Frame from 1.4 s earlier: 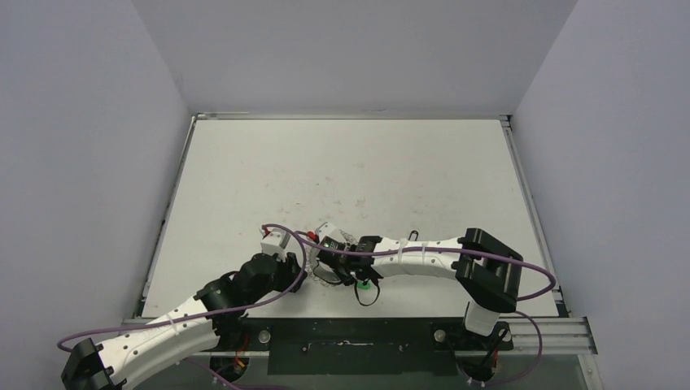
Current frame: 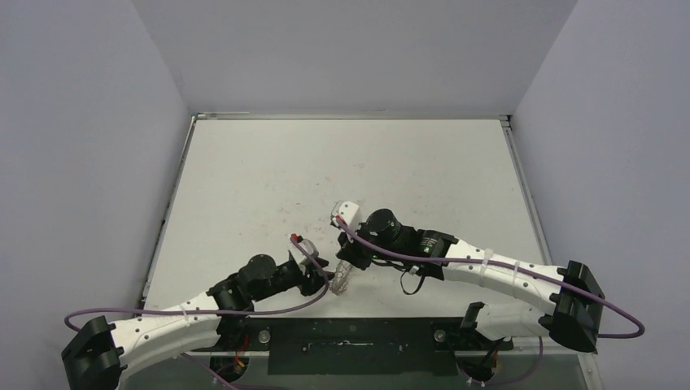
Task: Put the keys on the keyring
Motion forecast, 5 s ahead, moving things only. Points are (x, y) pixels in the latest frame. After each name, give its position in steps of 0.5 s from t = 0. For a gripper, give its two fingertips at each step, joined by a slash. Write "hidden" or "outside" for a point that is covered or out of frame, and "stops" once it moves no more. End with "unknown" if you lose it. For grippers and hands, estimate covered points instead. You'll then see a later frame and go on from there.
large metal keyring with small rings: (344, 269) (341, 276) (339, 282) (336, 287) stops
robot's right gripper: (338, 254)/(338, 254) (339, 262)/(339, 262) (334, 271)/(334, 271) (333, 273)/(333, 273) (332, 274)/(332, 274) (334, 268)/(334, 268) (333, 270)/(333, 270) stops

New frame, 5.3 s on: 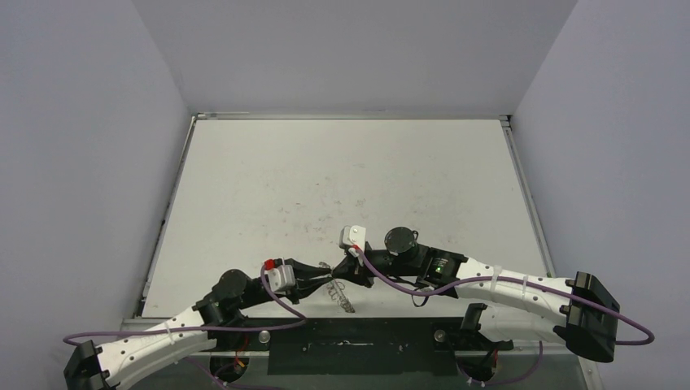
robot's right gripper: (332, 273)/(332, 273) (332, 273)/(332, 273) (332, 275)/(332, 275) (331, 275)/(331, 275) (330, 275)/(330, 275) (329, 277)/(329, 277) (327, 280)/(329, 270) (341, 274)/(341, 272) (341, 285)/(342, 272) (335, 279)/(336, 267) (331, 274)/(331, 274)

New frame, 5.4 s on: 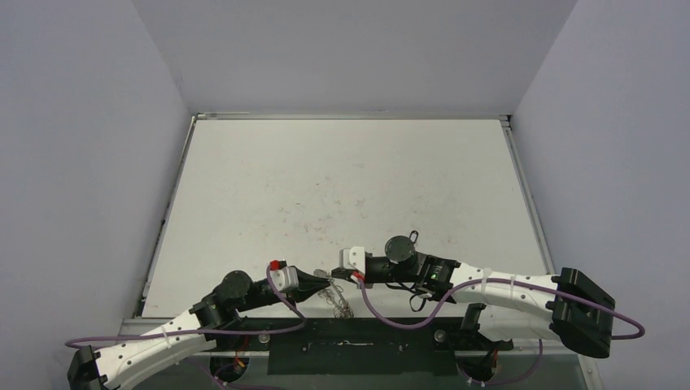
robot's right gripper: (331, 274)/(331, 274) (340, 268)/(341, 267) (344, 283)/(344, 263) (345, 282)/(344, 262) (352, 282)/(353, 262) (355, 270)/(369, 239) (388, 235)/(416, 229) (406, 244)/(425, 249) (412, 242)/(417, 244) (410, 243)/(411, 244) (404, 247)/(407, 248)

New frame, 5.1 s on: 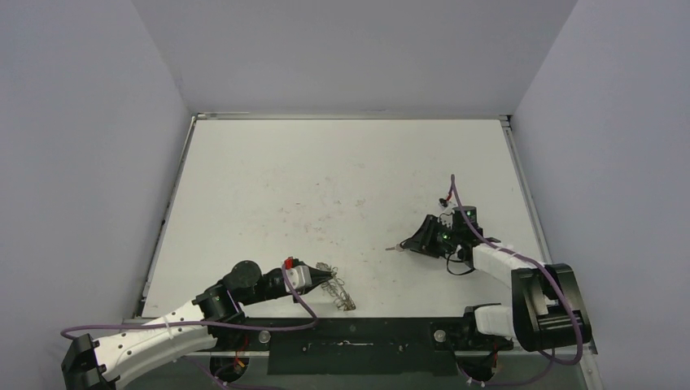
key with black tag: (399, 247) (399, 246) (396, 245) (384, 246) (368, 255) (356, 268) (346, 281) stops
robot's right gripper: (405, 246)/(409, 248) (403, 247)/(407, 248) (404, 249)/(404, 249) (384, 240)/(384, 240) (370, 249)/(370, 249) (355, 265)/(355, 265) (341, 281)/(341, 281) (339, 279)/(339, 279) (338, 278)/(338, 278) (339, 276)/(339, 276) (341, 273)/(341, 273)

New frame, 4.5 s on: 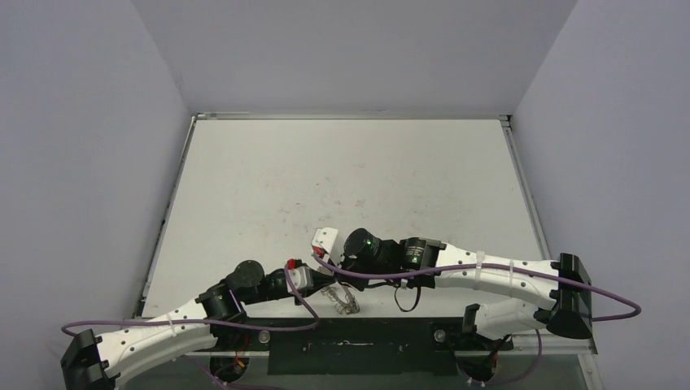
large metal keyring with small rings: (340, 292) (340, 290) (340, 290) (340, 291) (341, 298) (342, 304) (342, 305) (342, 305) (341, 306) stops
key with black tag: (346, 288) (349, 283) hidden hidden (381, 260) stops
robot's left gripper: (337, 280)/(337, 280) (336, 279)/(336, 279) (336, 280)/(336, 280) (335, 283)/(335, 283) (337, 296)/(337, 296) (338, 302)/(338, 302) (338, 304)/(338, 304) (339, 306)/(339, 306) (339, 306)/(339, 306) (337, 302)/(337, 302) (337, 298)/(337, 298)
robot's right gripper: (339, 276)/(339, 276) (341, 273)/(341, 273) (347, 268)/(347, 268) (361, 261)/(362, 260) (356, 266)/(366, 246) (349, 290)/(348, 269) (342, 296)/(339, 285) (340, 298)/(338, 291) (340, 297)/(340, 297) (343, 294)/(341, 287) (342, 299)/(341, 294)

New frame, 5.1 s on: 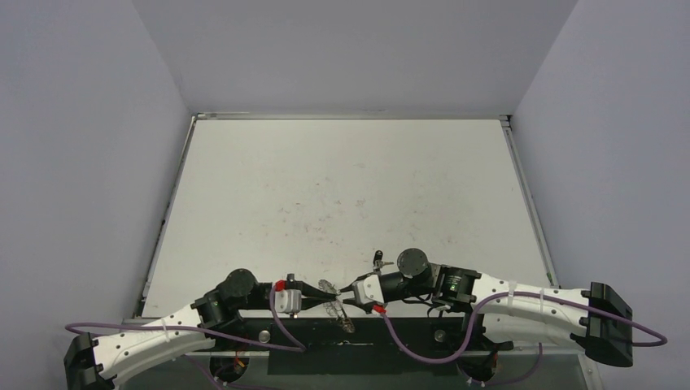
key with black tag: (381, 260) (381, 260) (381, 260) (381, 260) (377, 262) (373, 264) (375, 261) (379, 261) (363, 279) (352, 288) (347, 301)
robot's right gripper: (342, 301)/(340, 294) (342, 298)/(341, 275) (369, 251)/(395, 231) (378, 259)/(399, 254) (371, 264)/(382, 264) (371, 266)/(376, 265) (382, 259)/(382, 259) (381, 260)/(381, 260) (362, 277)/(362, 277) (352, 289)/(352, 289) (343, 301)/(343, 301)

